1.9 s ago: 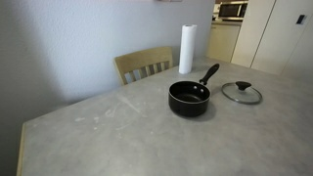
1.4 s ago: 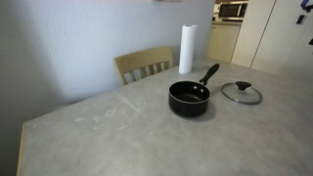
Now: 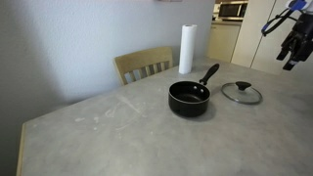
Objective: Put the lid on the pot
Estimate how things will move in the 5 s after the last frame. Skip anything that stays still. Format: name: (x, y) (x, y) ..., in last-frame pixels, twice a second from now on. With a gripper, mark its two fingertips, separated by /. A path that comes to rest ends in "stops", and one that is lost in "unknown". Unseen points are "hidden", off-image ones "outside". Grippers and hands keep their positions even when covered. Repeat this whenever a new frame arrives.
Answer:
glass lid with black knob: (242, 92) (242, 92) (242, 92) (242, 92) (242, 92) (242, 92) (242, 91) (241, 90) (241, 75) (233, 68) (220, 69)
gripper: (280, 59)/(287, 69) (263, 75)/(268, 83) (262, 73)/(266, 81) (249, 70)/(253, 78) (242, 77)/(245, 86) (240, 82)/(243, 91) (242, 86)/(243, 90) (241, 85)/(242, 89) (243, 69)/(244, 73) (237, 52)/(238, 56) (222, 54)/(223, 58)

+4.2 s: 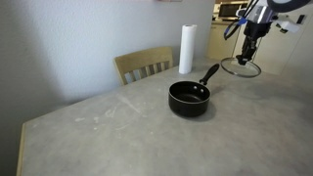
glass lid with black knob: (241, 67) (228, 68) (215, 69) (202, 74) (188, 89) (181, 93) (180, 92) (187, 84) (195, 75) (200, 72) (199, 78)
gripper: (242, 61)/(243, 65) (232, 51)/(233, 55) (216, 55)/(217, 60) (202, 63)/(203, 69) (188, 80)/(189, 86) (181, 83)/(181, 90) (180, 83)/(179, 90) (198, 68)/(197, 73) (208, 61)/(207, 66) (199, 64)/(198, 68) (195, 72)/(195, 77)

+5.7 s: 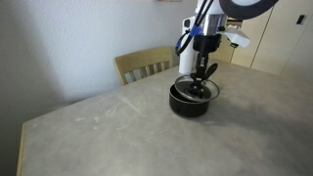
glass lid with black knob: (197, 88) (197, 90) (195, 91) (194, 89) (191, 88) (189, 84) (186, 80) (186, 82) (190, 82) (198, 82) (200, 82)
black saucepan: (191, 96) (191, 96) (191, 96) (191, 96) (192, 96) (192, 92) (191, 87) (190, 89) (192, 88) (199, 87) (201, 87)
gripper: (198, 79)/(198, 84) (197, 82)/(198, 87) (196, 82)/(197, 87) (194, 81)/(195, 86) (193, 80)/(193, 85) (189, 75)/(189, 79) (187, 72)/(186, 76) (187, 75)/(185, 79) (191, 75)/(189, 79) (201, 75)/(198, 79) (200, 72)/(195, 80)

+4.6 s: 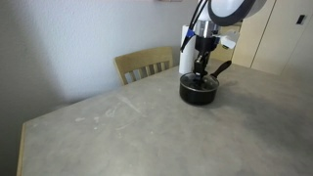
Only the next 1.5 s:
gripper: (201, 75)/(198, 79) (200, 71)/(195, 79) (205, 60)/(198, 68) (213, 48)/(205, 55)

